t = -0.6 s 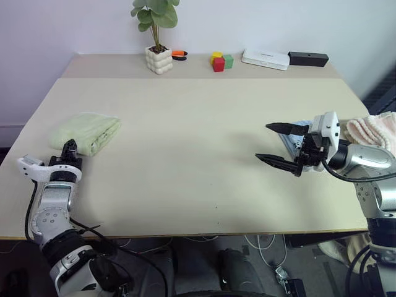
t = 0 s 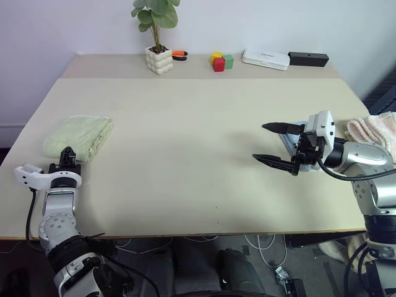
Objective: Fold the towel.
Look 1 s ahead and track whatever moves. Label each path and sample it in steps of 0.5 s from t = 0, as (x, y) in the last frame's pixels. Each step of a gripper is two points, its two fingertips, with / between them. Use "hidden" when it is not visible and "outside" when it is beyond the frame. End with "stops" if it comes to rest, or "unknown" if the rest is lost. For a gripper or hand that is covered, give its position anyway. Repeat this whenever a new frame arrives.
left gripper: (68, 147)/(69, 149) (80, 141)/(81, 144) (124, 147)/(122, 162)

